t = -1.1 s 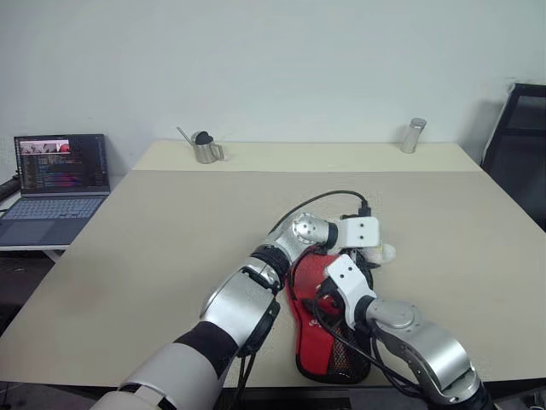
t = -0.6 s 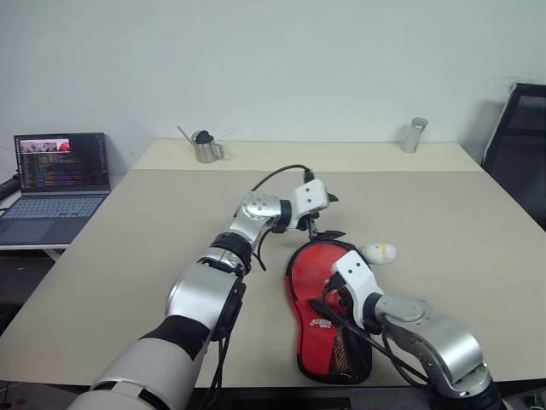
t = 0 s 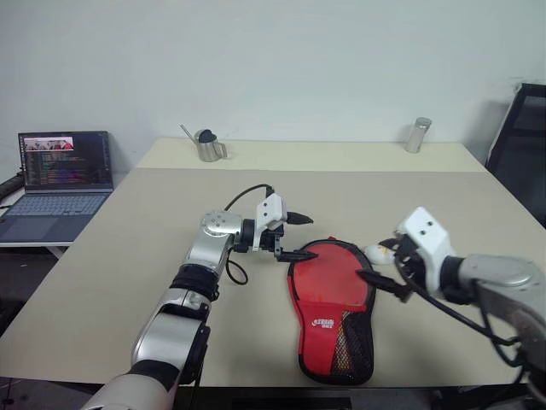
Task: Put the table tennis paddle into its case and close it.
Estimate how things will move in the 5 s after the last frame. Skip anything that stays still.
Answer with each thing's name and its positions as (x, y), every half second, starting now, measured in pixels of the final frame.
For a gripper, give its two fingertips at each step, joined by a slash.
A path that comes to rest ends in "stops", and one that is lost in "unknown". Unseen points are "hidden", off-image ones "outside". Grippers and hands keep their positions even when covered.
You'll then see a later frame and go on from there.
red and black paddle case: (331, 309) (331, 309) (331, 309) (331, 309) (331, 309) (334, 310) (336, 312) (341, 315) (344, 317) (342, 316) (339, 316)
white plush zipper charm: (378, 254) (378, 254) (378, 254) (379, 253) (381, 254) (392, 270) (410, 322) (416, 372) hidden hidden hidden
left gripper: (314, 221)/(319, 255) (327, 255)/(329, 290) (324, 259)/(327, 293) (327, 261)/(329, 295) (337, 262)/(337, 295) (341, 265)/(342, 299) (343, 268)/(343, 303) (350, 273)/(351, 307) (363, 277)/(364, 311) (364, 277)/(365, 311) (356, 275)/(358, 309)
right gripper: (378, 243)/(355, 272) (386, 236)/(379, 273) (375, 238)/(375, 268) (372, 249)/(372, 261) (376, 250)/(375, 259) (388, 266)/(386, 275) (406, 314)/(408, 327) (416, 364)/(416, 378) (429, 395)/(428, 401) (418, 375)/(415, 391) (391, 317)/(386, 359)

